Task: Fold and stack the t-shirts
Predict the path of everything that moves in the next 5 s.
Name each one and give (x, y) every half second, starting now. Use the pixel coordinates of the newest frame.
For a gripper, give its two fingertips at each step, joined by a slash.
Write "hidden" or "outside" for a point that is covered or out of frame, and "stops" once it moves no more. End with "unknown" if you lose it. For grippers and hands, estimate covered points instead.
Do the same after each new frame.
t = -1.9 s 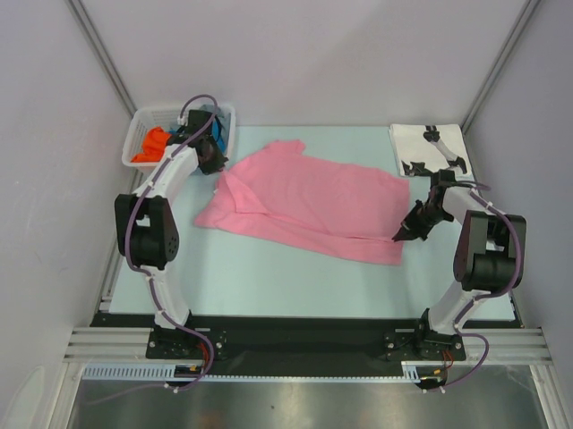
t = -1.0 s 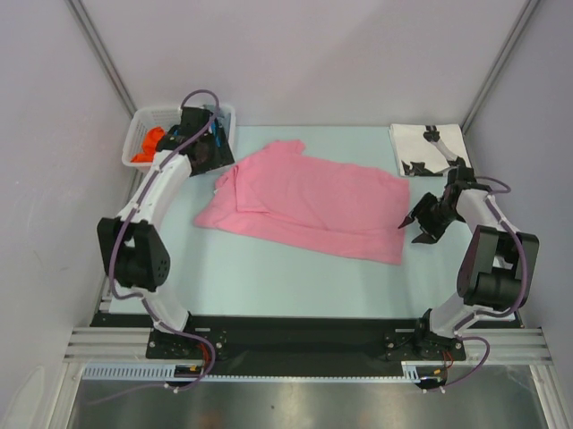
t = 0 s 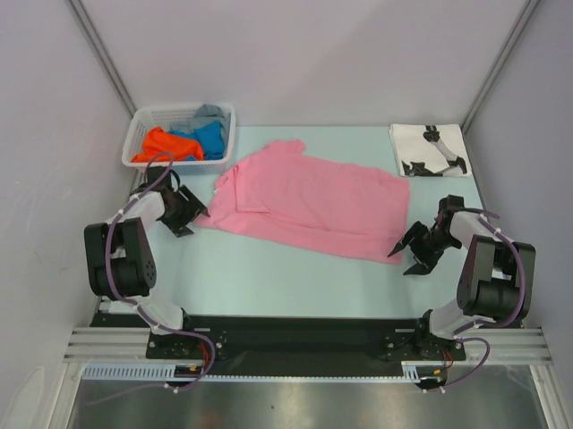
robot's left gripper: (193, 231)/(208, 216) (196, 230)/(207, 217) (196, 225)/(201, 219) (196, 222)/(196, 222) (191, 233)/(198, 225) (185, 227)/(194, 217) (219, 223)/(226, 218) (220, 227)/(227, 222) (220, 228)/(227, 223) (221, 231)/(225, 227) (221, 231)/(224, 229)
robot's right gripper: (390, 255)/(404, 272) (390, 255)/(404, 271) (392, 257)/(401, 267) (402, 268)/(402, 268) (406, 271)/(407, 272) (408, 253)/(419, 263) (401, 236)/(410, 241) (399, 235)/(409, 239) (397, 234)/(406, 238) (401, 236)/(402, 237) (411, 236)/(411, 236)

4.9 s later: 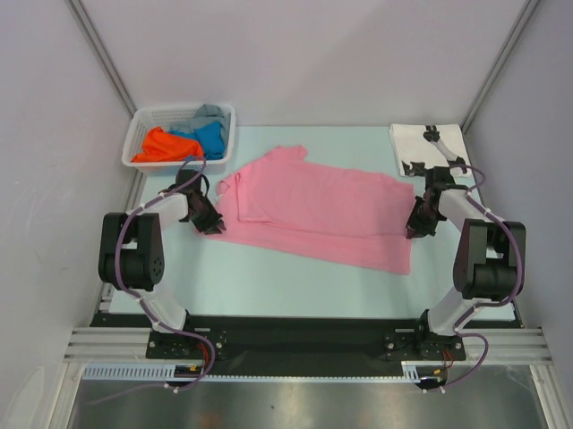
robot's left gripper: (221, 231)/(224, 229) (220, 231)/(224, 227) (226, 216)/(237, 209) (238, 222)/(246, 216) (242, 221)/(245, 219) (247, 201)/(247, 201) (246, 191)/(246, 191) (246, 194)/(246, 194) (245, 199)/(245, 199) (239, 208)/(239, 208) (243, 200)/(243, 200)
robot's right gripper: (409, 236)/(409, 236) (411, 236)/(411, 236) (409, 237)/(409, 237) (408, 237)/(409, 237) (408, 237)/(408, 237) (408, 238)/(408, 238) (408, 238)/(408, 238) (408, 239)/(409, 240) (408, 240)/(416, 246) (382, 217)/(393, 221) (373, 227)/(378, 229)

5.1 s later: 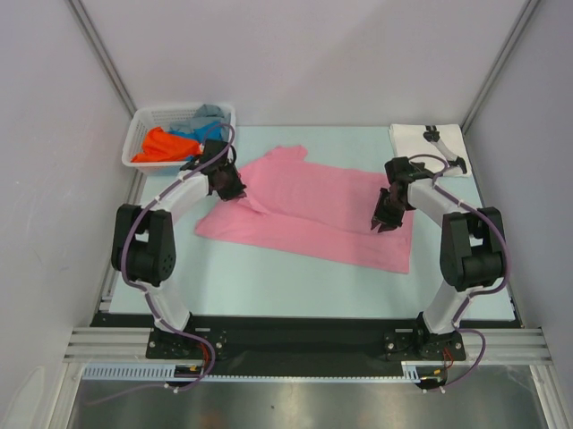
robot's left gripper: (245, 195)/(245, 195) (235, 200)/(252, 193) (202, 220)/(209, 215) (207, 233)/(210, 231) (206, 236)/(207, 234) (205, 236)/(207, 234) (202, 237)/(204, 235) stops
robot's right gripper: (373, 228)/(378, 230) (358, 221)/(367, 225) (277, 209)/(291, 212) (247, 218)/(247, 218) (244, 226)/(244, 226) (255, 209)/(255, 209) (276, 185)/(284, 185) (272, 191)/(279, 191) (270, 194)/(276, 194) (276, 192)/(276, 192) (284, 186)/(284, 186)

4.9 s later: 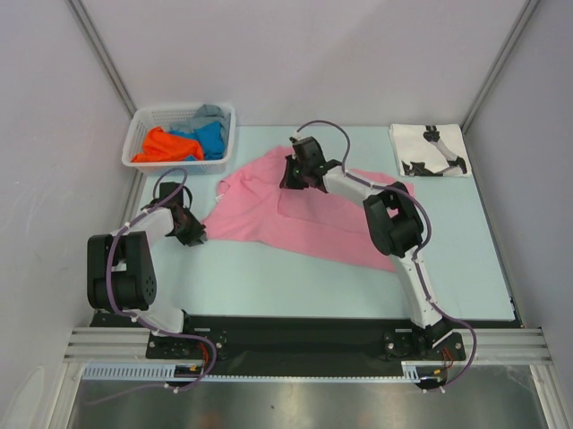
pink t-shirt: (312, 211) (312, 211) (312, 211) (312, 211) (312, 211) (310, 213) (309, 215) (309, 218) (309, 234) (309, 245) (310, 248)
robot's left gripper: (202, 241)/(204, 239) (200, 241)/(203, 239) (193, 239)/(205, 228) (201, 242)/(209, 233) (202, 231)/(202, 231) (199, 240)/(199, 240) (200, 245)/(200, 245) (200, 248)/(200, 248) (196, 267)/(196, 267) (188, 294)/(193, 285) (175, 251)/(192, 231)
robot's right gripper: (283, 186)/(283, 186) (288, 194)/(290, 194) (310, 197)/(325, 196) (352, 243)/(362, 242) (365, 253)/(374, 254) (373, 259)/(387, 262) (398, 261)/(413, 276) (401, 263)/(408, 272) (414, 276)/(414, 276) (425, 295)/(426, 298) (428, 241)/(447, 258)

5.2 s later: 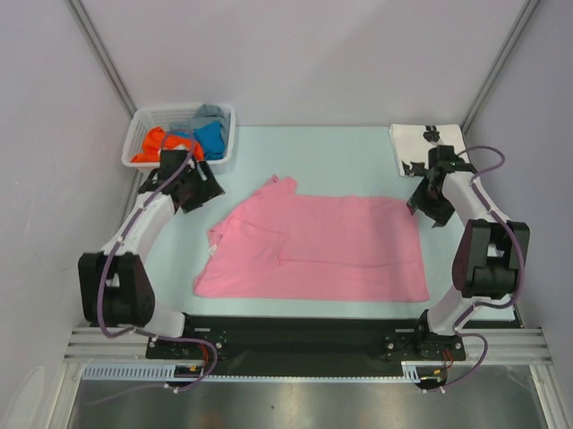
robot's left gripper: (203, 204)/(223, 192) (233, 176)/(248, 172) (241, 182)/(255, 179) (241, 186)/(253, 182) (244, 180)/(260, 178) (262, 166)/(271, 166) (273, 174)/(282, 172) (274, 179)/(278, 177) (270, 162)/(270, 162) (262, 152)/(262, 152) (258, 149)/(258, 149)
robot's right gripper: (415, 214)/(433, 225) (400, 198)/(411, 204) (406, 197)/(419, 204) (408, 200)/(414, 203) (416, 197)/(418, 198) (410, 194)/(419, 199) (417, 192)/(425, 197) (419, 197)/(427, 202) (417, 197)/(426, 202) (411, 194)/(425, 202) (410, 194)/(420, 200)

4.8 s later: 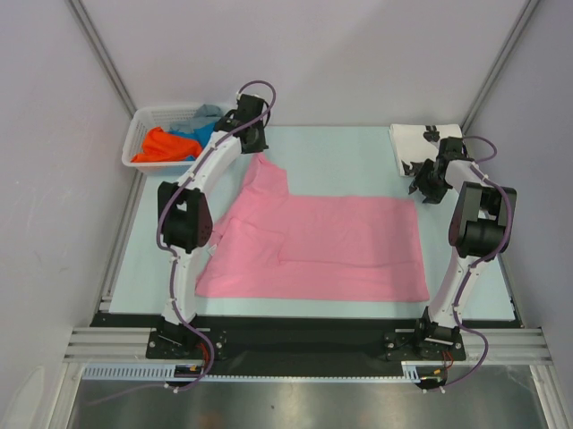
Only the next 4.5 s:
robot's left gripper: (259, 150)/(259, 150) (257, 144)/(257, 144) (256, 144)/(256, 144) (250, 139)/(250, 139) (247, 155)/(247, 155) (250, 153)/(250, 153) (252, 157)/(252, 157) stops
robot's right gripper: (411, 193)/(424, 201) (408, 197)/(417, 203) (412, 196)/(412, 196) (415, 187)/(415, 187) (416, 193)/(418, 194) (414, 178)/(420, 184) (400, 187)/(404, 193) (407, 191)/(410, 197) stops

